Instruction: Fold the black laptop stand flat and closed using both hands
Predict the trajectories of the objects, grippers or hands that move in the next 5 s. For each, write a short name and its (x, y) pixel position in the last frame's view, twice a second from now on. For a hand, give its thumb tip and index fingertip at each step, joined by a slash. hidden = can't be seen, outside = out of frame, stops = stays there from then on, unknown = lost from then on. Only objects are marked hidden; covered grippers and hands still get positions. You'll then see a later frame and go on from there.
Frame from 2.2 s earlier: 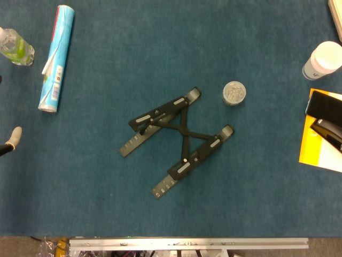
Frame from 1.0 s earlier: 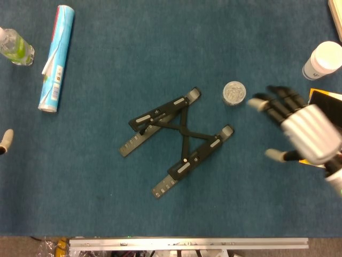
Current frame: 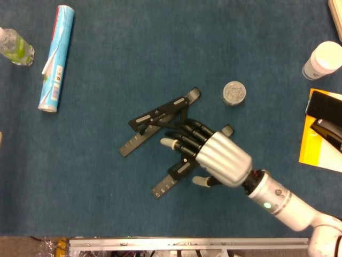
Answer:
black laptop stand: (177, 139) (177, 139) (178, 136) (183, 132) (190, 128) (193, 128) stops
left robot hand: (0, 133)/(0, 82) outside outside (1, 128)/(0, 77) (6, 128)/(0, 76) (19, 126)/(10, 74) (24, 125)/(14, 74) (23, 125)/(12, 74) (22, 125)/(11, 74) (21, 126)/(9, 74) (18, 126)/(7, 75)
right robot hand: (193, 179)/(161, 141) (179, 177)/(145, 146) (185, 165)/(149, 133) (199, 143)/(173, 113) (227, 126)/(209, 93) (236, 123)/(221, 88) (234, 124)/(219, 90) (231, 129)/(215, 95) (211, 144)/(192, 108) (187, 153)/(167, 115) (169, 145)/(148, 106)

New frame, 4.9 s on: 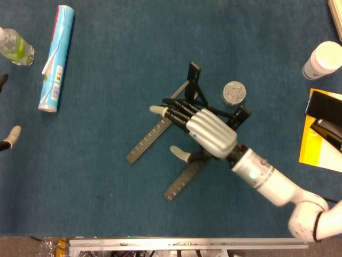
left robot hand: (19, 126)/(7, 74) (17, 127)/(5, 75) (16, 127)/(4, 75) (17, 126)/(5, 74) (18, 126)/(6, 74) (19, 126)/(7, 74) (23, 126)/(12, 74) (28, 126)/(18, 75) (30, 126)/(21, 75) (31, 126)/(22, 76) (33, 127)/(24, 76)
right robot hand: (171, 147)/(150, 108) (162, 136)/(143, 97) (160, 132)/(143, 93) (167, 129)/(151, 91) (170, 131)/(154, 93) (176, 147)/(155, 110) (195, 161)/(172, 125) (209, 167)/(187, 131) (212, 167)/(190, 131) (205, 170)/(180, 134) (216, 156)/(198, 110)

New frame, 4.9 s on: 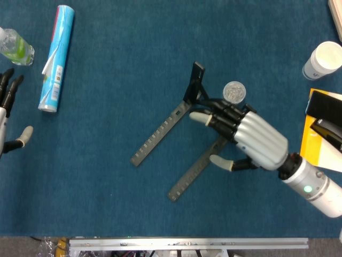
black laptop stand: (197, 130) (197, 130) (196, 131) (190, 134) (187, 138) (185, 143) (184, 143) (184, 143) (184, 143) (184, 143) (178, 140)
left robot hand: (32, 127)/(23, 76) (35, 128)/(28, 77) (35, 128)/(28, 77) (35, 127)/(27, 76) (34, 127)/(26, 76) (37, 127)/(32, 76) (54, 125)/(61, 77) (71, 123)/(89, 79) (65, 122)/(81, 77) (58, 122)/(72, 76) (57, 121)/(72, 75)
right robot hand: (210, 157)/(190, 115) (234, 153)/(221, 96) (237, 171)/(220, 113) (230, 185)/(209, 128) (225, 190)/(202, 134) (225, 188)/(201, 133) (239, 173)/(211, 126) (251, 161)/(217, 125) (251, 155)/(214, 125) (233, 149)/(194, 121) (219, 140)/(180, 112)

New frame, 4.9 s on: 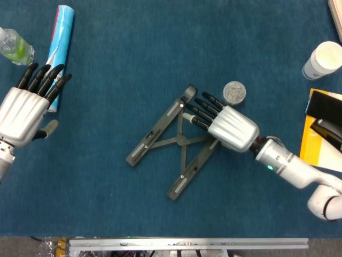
black laptop stand: (181, 141) (166, 137) (156, 135) (152, 134) (152, 134) (152, 134) (151, 134) (149, 134) (147, 132) stops
left robot hand: (57, 121)/(71, 75) (59, 120)/(74, 76) (62, 120)/(83, 77) (81, 129)/(107, 91) (103, 138)/(125, 100) (113, 141)/(130, 102) (117, 144)/(133, 104) (122, 145)/(136, 106) (112, 140)/(135, 104) (108, 139)/(135, 105) (115, 144)/(141, 109)
right robot hand: (222, 142)/(183, 115) (205, 132)/(167, 103) (196, 127)/(159, 98) (199, 132)/(161, 105) (196, 139)/(156, 118) (185, 143)/(146, 126) (180, 142)/(141, 124) (177, 141)/(138, 123) (175, 139)/(136, 120) (175, 137)/(136, 117) (174, 137)/(135, 117)

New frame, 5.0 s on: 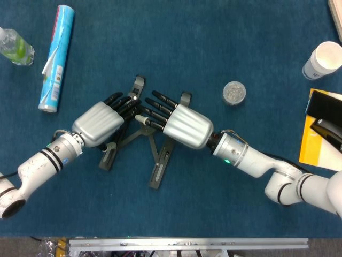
black laptop stand: (146, 132) (145, 131) (144, 131) (145, 133) (145, 135) (144, 136) stops
left robot hand: (115, 144)/(141, 109) (113, 142)/(138, 108) (104, 139)/(132, 105) (109, 144)/(134, 108) (114, 147)/(136, 110) (115, 151)/(135, 113) (117, 154)/(134, 116) (115, 153)/(133, 115) (102, 138)/(123, 97) (84, 117)/(98, 71) (72, 107)/(78, 56)
right robot hand: (174, 137)/(135, 117) (173, 138)/(134, 117) (171, 139)/(133, 119) (170, 138)/(131, 118) (168, 138)/(128, 117) (166, 138)/(126, 117) (164, 138)/(123, 115) (164, 139)/(123, 115) (164, 143)/(121, 116) (164, 150)/(116, 126) (163, 156)/(113, 139)

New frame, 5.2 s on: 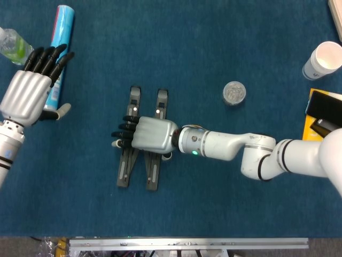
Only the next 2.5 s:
black laptop stand: (143, 138) (143, 138) (151, 139) (156, 138) stops
left robot hand: (69, 105)/(74, 54) (68, 104)/(72, 53) (73, 106)/(77, 56) (75, 108)/(81, 57) (65, 103)/(71, 53) (38, 95)/(37, 43)
right robot hand: (162, 158)/(112, 143) (161, 159)/(111, 143) (162, 158)/(112, 141) (166, 152)/(119, 135) (184, 123)/(143, 93) (252, 85)/(234, 40)

